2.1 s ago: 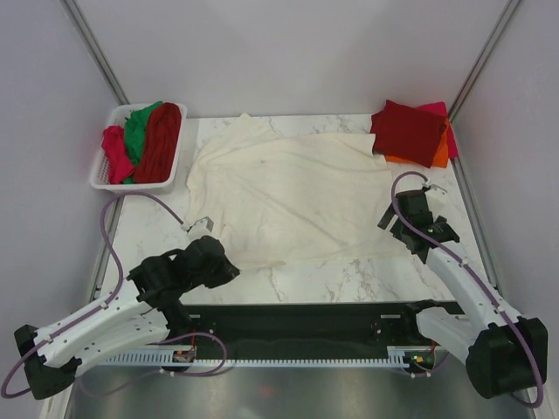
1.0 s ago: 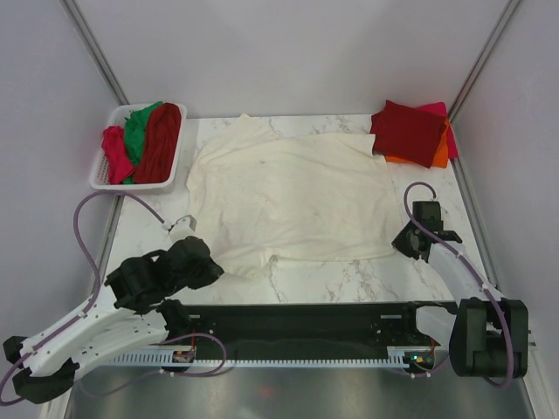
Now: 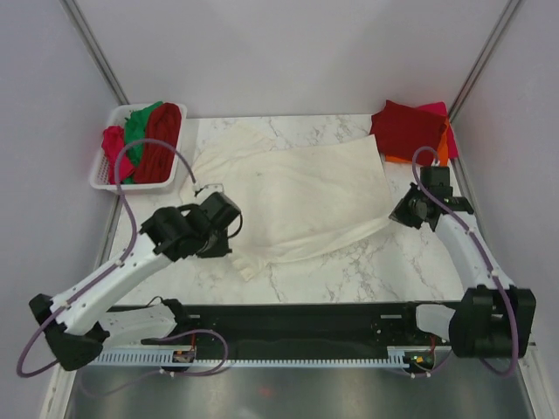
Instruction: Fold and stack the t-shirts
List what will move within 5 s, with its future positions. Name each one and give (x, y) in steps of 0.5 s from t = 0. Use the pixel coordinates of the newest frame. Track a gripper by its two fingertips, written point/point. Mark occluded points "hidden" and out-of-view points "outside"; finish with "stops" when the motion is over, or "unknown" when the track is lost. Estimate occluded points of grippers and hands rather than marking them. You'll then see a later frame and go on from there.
cream t-shirt: (281, 197) (281, 188) (281, 187) (281, 187) (281, 186) (289, 192) (297, 198) (301, 202) stops
robot's left gripper: (222, 248)/(222, 248) (222, 199)/(222, 199) (210, 183)/(210, 183) (191, 182)/(209, 183) (198, 205)/(213, 203) (207, 230)/(218, 225) (193, 243)/(203, 237) (187, 233)/(200, 225) (210, 232)/(219, 226) (206, 250)/(214, 243) (203, 250)/(212, 243)
robot's right gripper: (391, 216)/(391, 216) (383, 185)/(383, 185) (377, 178)/(377, 178) (362, 171)/(382, 182) (349, 173)/(373, 183) (355, 196)/(376, 209) (369, 208)/(389, 224) (378, 212)/(401, 228) (264, 182)/(281, 178) (256, 216)/(267, 209) (250, 225)/(260, 218)

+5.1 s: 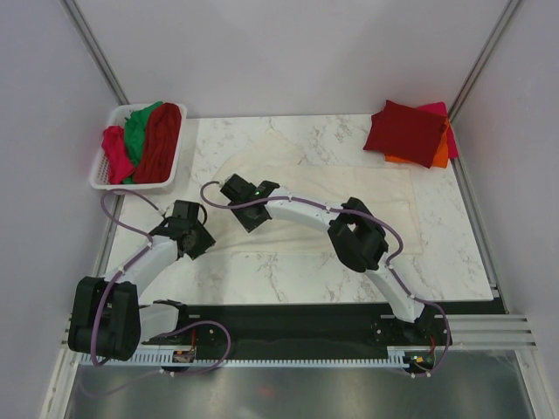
robot's left gripper: (203, 250)/(212, 243) (203, 250)/(212, 243) (203, 250)/(211, 243) (202, 250)/(210, 243) (204, 243)/(204, 243) (203, 243)/(203, 243) (203, 243)/(203, 243) (204, 242)/(204, 242) (203, 243)/(203, 243) (198, 247)/(198, 247) (195, 247)/(195, 247)
robot's right gripper: (251, 226)/(261, 219) (257, 222)/(260, 220) (265, 216)/(268, 213) (259, 217)/(269, 209) (259, 216)/(264, 212) (255, 220)/(260, 216) (259, 219)/(259, 219) (274, 192)/(274, 192) (274, 187)/(295, 179) (314, 184)/(341, 180) (351, 224)/(377, 233)

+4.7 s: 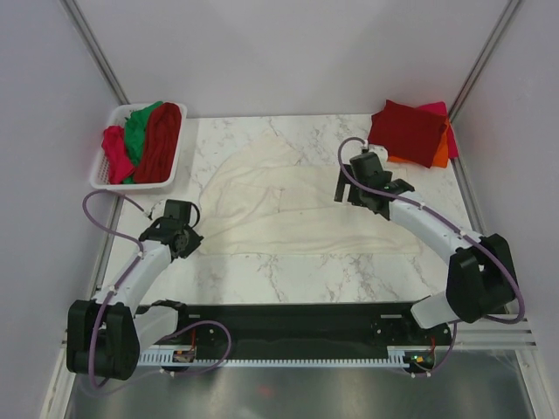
cream t-shirt: (301, 203) (301, 209) (300, 214) stops
robot's left gripper: (194, 245)/(194, 245) (197, 248)/(197, 248) (200, 249)/(200, 249) (175, 263)/(196, 244) (221, 165)/(241, 156) (234, 138)/(252, 129) (249, 149)/(265, 139) (267, 152)/(268, 152) stops
robot's right gripper: (339, 195)/(367, 199) (364, 230)/(388, 243) (378, 243)/(401, 260) (387, 213)/(411, 232) (357, 214)/(380, 226) (356, 218)/(380, 226) (357, 222)/(382, 230) (359, 221)/(384, 230) (363, 174)/(385, 187) (389, 168)/(407, 178) (398, 172)/(410, 178)

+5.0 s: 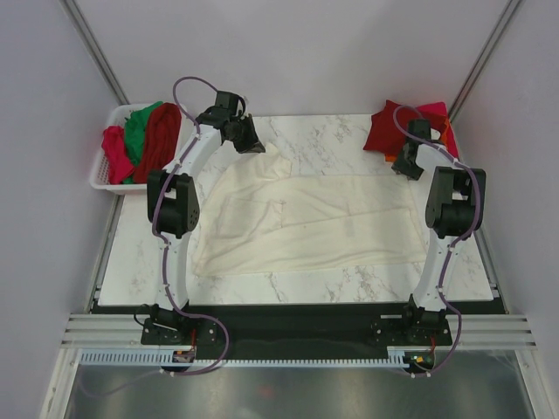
cream t-shirt: (300, 217) (300, 217) (306, 221) (310, 233) (309, 233) (306, 226) (302, 218) (293, 217) (278, 224) (273, 225) (271, 223)
robot's left gripper: (265, 151)/(265, 151) (262, 153)/(262, 153) (246, 161)/(246, 161) (234, 205)/(234, 205) (211, 249)/(240, 248) (222, 239)/(247, 234) (230, 223)/(251, 218) (250, 148)/(272, 143) (251, 111)/(280, 112) (236, 234)/(263, 236) (213, 243)/(240, 244)
robot's right gripper: (399, 172)/(409, 178) (402, 174)/(402, 174) (411, 167)/(411, 167) (412, 191)/(412, 191) (407, 205)/(428, 216) (396, 182)/(420, 195) (356, 205)/(376, 214) (296, 255)/(319, 257) (290, 187)/(317, 187) (277, 147)/(294, 151) (268, 156)/(277, 161)

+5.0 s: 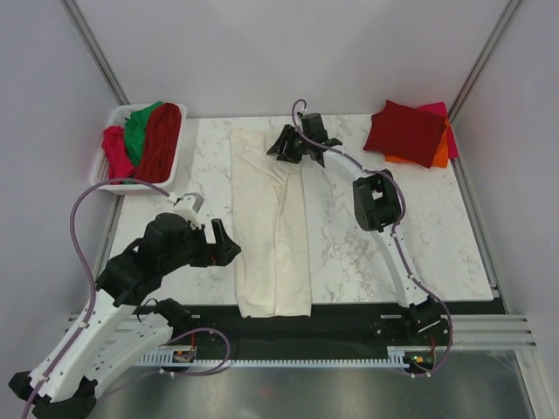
cream t-shirt: (271, 223) (277, 204) (277, 203) (277, 203) (277, 203) (277, 203) (277, 203) (277, 203) (278, 209) (277, 190) (279, 180)
robot's left gripper: (212, 247)/(239, 247) (213, 253)/(241, 252) (212, 264)/(240, 263) (208, 287)/(236, 286) (233, 271)/(251, 264) (238, 279)/(252, 273) (235, 284)/(251, 278) (242, 286)/(242, 286) (244, 292)/(244, 292) (251, 252)/(251, 252) (248, 203)/(248, 203)
robot's right gripper: (270, 153)/(279, 158) (282, 129)/(293, 136) (282, 113)/(298, 119) (302, 191)/(324, 192) (312, 283)/(332, 284) (300, 286)/(317, 286) (298, 283)/(308, 284) (301, 284)/(303, 284) (311, 292)/(311, 292) (309, 237)/(309, 237) (309, 198)/(309, 198)

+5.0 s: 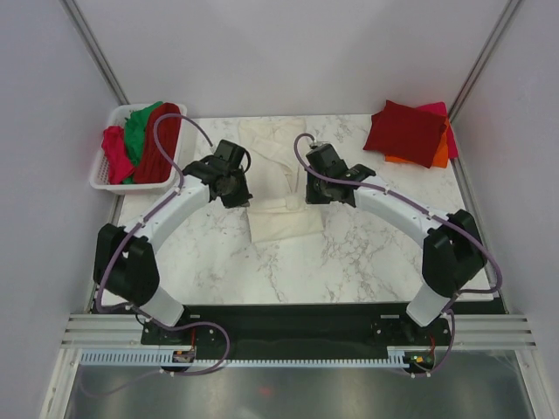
cream t-shirt: (279, 180) (279, 175) (279, 172) (279, 172) (279, 172) (279, 172) (279, 172) (278, 172) (278, 174) (282, 179) (286, 190)
robot's left gripper: (248, 204)/(248, 204) (248, 184)/(248, 184) (236, 172)/(259, 166) (232, 167)/(258, 161) (242, 221)/(267, 218) (238, 216)/(264, 213) (239, 228)/(265, 224) (239, 228)/(264, 223) (244, 226)/(260, 221) (252, 226)/(252, 226) (245, 236)/(245, 236)
robot's right gripper: (309, 199)/(309, 199) (307, 183)/(307, 183) (297, 166)/(322, 169) (309, 170)/(326, 172) (285, 174)/(292, 175) (301, 158)/(319, 161) (308, 200)/(326, 204) (310, 213)/(318, 215) (314, 218)/(314, 218) (315, 225)/(315, 225) (322, 240)/(322, 240)

